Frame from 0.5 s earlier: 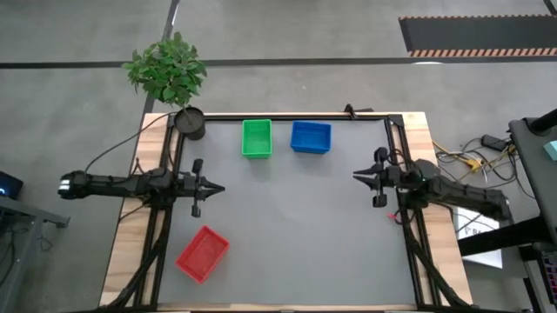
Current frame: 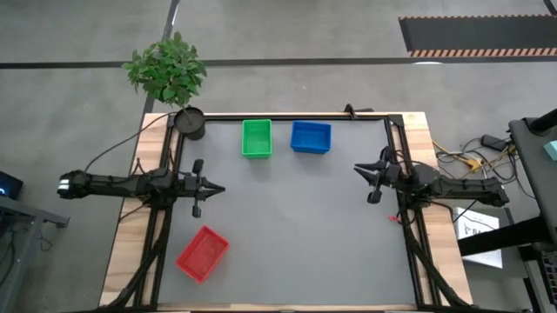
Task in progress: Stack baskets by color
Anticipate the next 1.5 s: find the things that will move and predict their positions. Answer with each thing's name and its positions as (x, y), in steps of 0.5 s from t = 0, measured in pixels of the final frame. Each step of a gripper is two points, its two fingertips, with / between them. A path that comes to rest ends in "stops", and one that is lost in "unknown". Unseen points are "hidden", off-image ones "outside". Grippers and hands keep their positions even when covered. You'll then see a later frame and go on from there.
robot's right gripper: (353, 170)/(354, 168) (352, 184)/(352, 182) stops

